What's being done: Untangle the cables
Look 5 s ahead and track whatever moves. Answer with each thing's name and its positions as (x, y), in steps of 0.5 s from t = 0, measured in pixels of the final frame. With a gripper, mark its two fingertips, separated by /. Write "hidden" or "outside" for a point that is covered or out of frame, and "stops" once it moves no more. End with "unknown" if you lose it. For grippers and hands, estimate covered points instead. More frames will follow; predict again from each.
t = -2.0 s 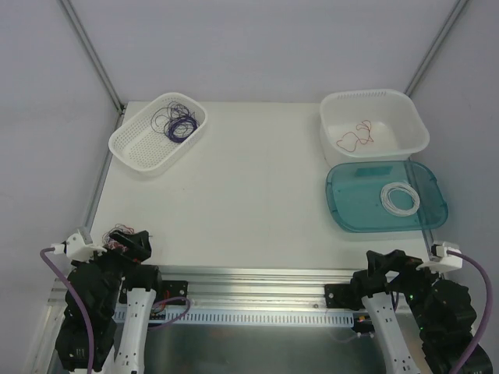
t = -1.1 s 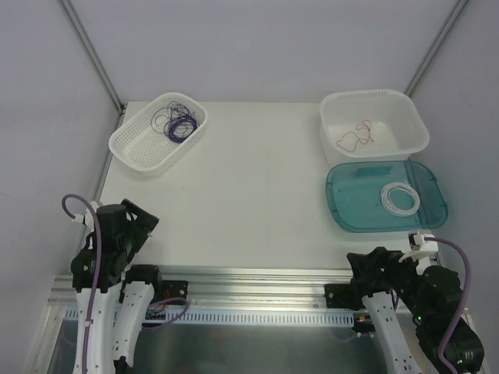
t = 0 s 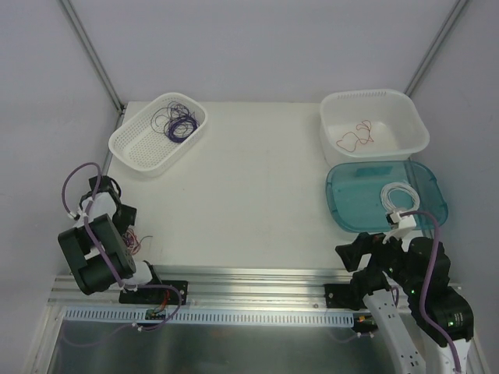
tangled bundle of red, purple and white cables: (124, 240) (154, 219) (227, 200) (251, 217) (252, 217) (252, 217) (251, 219) stops
thin white cable: (124, 240) (154, 219) (227, 200) (251, 217) (252, 217) (252, 217) (251, 219) stops
thin white cable: (124, 240) (154, 219) (227, 200) (251, 217) (252, 217) (252, 217) (251, 219) stops
thin white cable: (124, 240) (154, 219) (227, 200) (251, 217) (252, 217) (252, 217) (251, 219) stops
robot's left gripper: (121, 247)/(132, 225) (159, 214)/(161, 212) (232, 197)/(234, 198) (230, 200)/(252, 210) (218, 220)/(238, 221) (229, 218)/(246, 216) (230, 221)/(244, 219) (234, 218)/(241, 216) (229, 217)/(237, 215) (223, 214)/(240, 211) (218, 222)/(236, 217)
robot's right gripper: (338, 247)/(364, 242) (336, 246)/(362, 241) (316, 220)/(339, 218) (281, 211)/(305, 208) (262, 199)/(272, 197) (252, 205)/(258, 204) (253, 212)/(255, 212) (261, 211)/(261, 211) (264, 196)/(267, 195) (248, 208)/(255, 202) (247, 212)/(252, 206)

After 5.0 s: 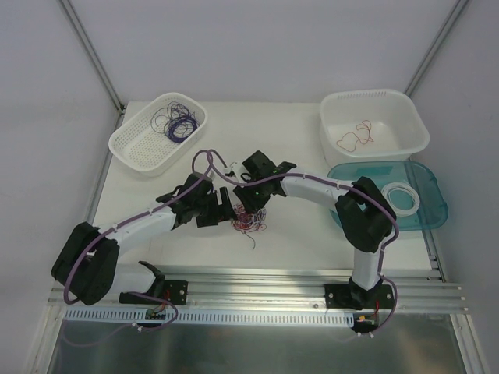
tangled bundle of red, purple and white cables: (248, 218) (247, 216) (246, 214) (241, 211) (225, 205) (226, 206) (232, 211) stops
thin white cable: (248, 218) (247, 216) (246, 214) (241, 211) (225, 205) (226, 206) (232, 211) (232, 210) (231, 210) (231, 210) (235, 209)
thin white cable: (248, 218) (247, 216) (246, 214) (241, 211) (225, 205) (226, 206) (232, 211) stops
thin white cable: (248, 218) (247, 216) (246, 214) (241, 211) (225, 205) (226, 206) (232, 211) stops
robot's left gripper: (218, 222)/(236, 217) (218, 221)/(236, 217) (223, 213)/(241, 208) (223, 210)/(236, 205) (209, 205)/(220, 201) (214, 205)/(220, 204) (224, 207)/(225, 207) (226, 202)/(227, 202) (226, 201)/(227, 201) (224, 203)/(225, 203) (215, 203)/(231, 206)
robot's right gripper: (248, 212)/(252, 207) (247, 207)/(247, 207) (244, 207)/(244, 207) (252, 190)/(252, 190) (307, 125)/(307, 125) (274, 180)/(280, 179) (254, 196)/(263, 195) (245, 200)/(252, 198) (244, 204)/(245, 204) (251, 203)/(251, 203) (262, 190)/(262, 190)

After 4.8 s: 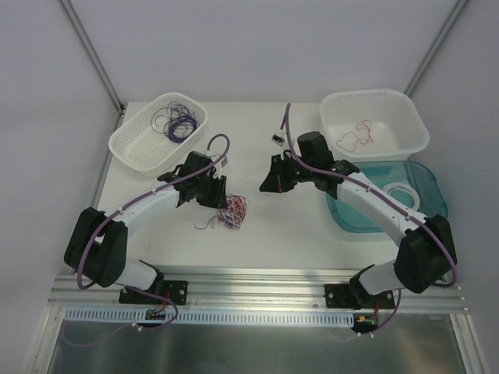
tangled bundle of red, purple and white cables: (231, 211) (239, 212) (246, 213) (242, 206) (223, 202) (208, 196) (189, 193) (169, 192) (175, 194) stops
thin white cable: (232, 210) (241, 208) (249, 204) (268, 180) (298, 155) (313, 145) (329, 142) (395, 158) (385, 171) (368, 180) (368, 194)
thin white cable: (231, 211) (239, 212) (246, 213) (242, 206) (223, 202) (208, 196) (189, 193) (169, 192) (175, 194) stops
thin white cable: (231, 211) (239, 212) (246, 213) (242, 206) (223, 202) (208, 196) (189, 193) (169, 192) (175, 194) stops
robot's left gripper: (221, 204)/(227, 205) (212, 199)/(235, 201) (223, 208)/(244, 207) (217, 204)/(236, 203) (196, 200)/(216, 199) (179, 193)/(201, 191) (157, 193)/(175, 191) (144, 197)/(159, 194) (165, 190)/(182, 186) (194, 198)/(212, 196) (180, 194)/(203, 190)
robot's right gripper: (261, 189)/(261, 189) (264, 189)/(264, 189) (266, 183)/(266, 183) (306, 150)/(306, 150) (352, 131)/(352, 131) (380, 124)/(380, 124) (393, 126)/(393, 126) (431, 119)/(431, 119) (411, 129)/(411, 129) (399, 147)/(399, 147) (370, 183)/(393, 196)

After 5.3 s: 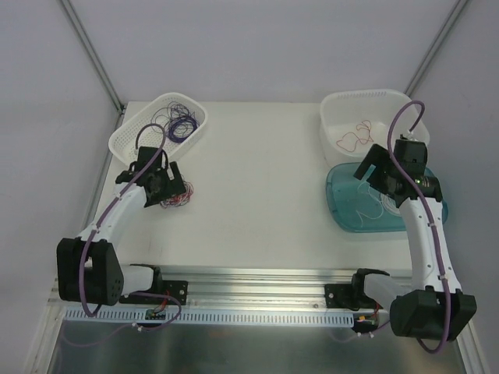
tangled bundle of red, purple and white cables: (175, 194) (196, 197) (217, 201) (238, 204) (239, 204) (234, 201) (227, 197) (212, 192) (198, 191) (190, 194) (192, 198)
thin white cable: (175, 194) (196, 197) (217, 201) (238, 204) (239, 204) (239, 199) (239, 190) (269, 166) (294, 155) (312, 173) (329, 212)
thin white cable: (175, 194) (196, 197) (217, 201) (238, 204) (239, 204) (234, 201) (227, 197) (212, 192) (198, 191) (190, 194) (192, 198)
robot's left gripper: (159, 201)/(183, 192) (189, 201)/(194, 200) (243, 205)/(247, 205) (224, 197)/(245, 195) (217, 206)/(237, 203) (220, 204)/(236, 203) (218, 200)/(220, 199) (200, 192)/(202, 191) (183, 194)/(185, 193) (162, 195)/(164, 193) (178, 199)/(180, 198)
robot's right gripper: (357, 174)/(382, 188) (312, 179)/(337, 184) (288, 183)/(311, 185) (271, 184)/(293, 183) (255, 187)/(266, 186) (256, 189)/(256, 189) (274, 173)/(274, 173) (347, 124)/(347, 124) (389, 118)/(389, 118) (407, 118)/(407, 118) (338, 157)/(338, 157)

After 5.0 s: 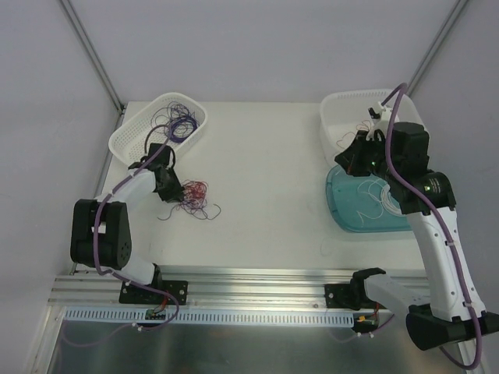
tangled bundle of red, purple and white cables: (193, 199) (209, 210) stops
thin white cable: (330, 214) (310, 219) (296, 226) (294, 224) (296, 224) (298, 224) (297, 221) (301, 191) (332, 158) (371, 192) (367, 192)
thin white cable: (193, 199) (209, 210) stops
robot's left gripper: (181, 199)/(183, 198) (192, 210)/(203, 207) (187, 200)/(208, 197) (179, 201)/(204, 201) (171, 203)/(197, 203) stops
robot's right gripper: (338, 157)/(338, 157) (321, 184)/(321, 184) (303, 233)/(312, 232) (280, 226)/(301, 213) (266, 231)/(283, 213) (269, 226)/(286, 209) (280, 214)/(280, 214) (282, 175)/(282, 175) (365, 123)/(365, 123) (384, 167)/(384, 167) (374, 178)/(393, 199)

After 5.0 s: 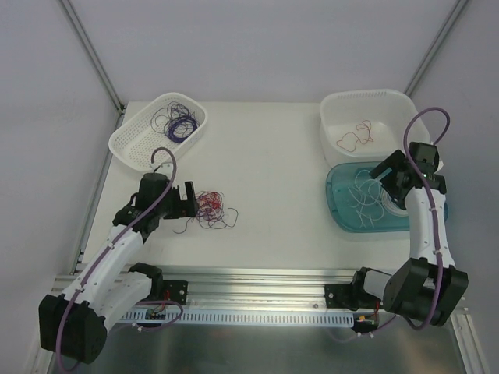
tangled bundle of red, purple and white cables: (209, 210) (209, 210) (214, 209) (222, 209) (225, 210) (224, 209) (220, 208) (215, 208) (211, 207) stops
thin white cable: (209, 210) (209, 210) (214, 209) (222, 209) (225, 210) (229, 206) (261, 197) (311, 187) (358, 178) (370, 171) (379, 165)
robot's left gripper: (171, 207)/(198, 206) (181, 205)/(203, 199) (202, 209)/(208, 206) (215, 210)/(216, 210) (217, 212)/(217, 211) (211, 214)/(212, 214) (203, 213)/(205, 212) (195, 211)/(197, 210) (189, 213)/(198, 207) (181, 209)/(200, 199) (180, 212)/(202, 202)
robot's right gripper: (374, 178)/(394, 198) (318, 171)/(341, 179) (261, 191)/(280, 191) (246, 201)/(252, 201) (238, 207)/(242, 207) (248, 207)/(248, 207) (275, 150)/(275, 150) (341, 118)/(341, 118) (395, 125)/(395, 125) (401, 135)/(401, 135) (422, 121)/(422, 121)

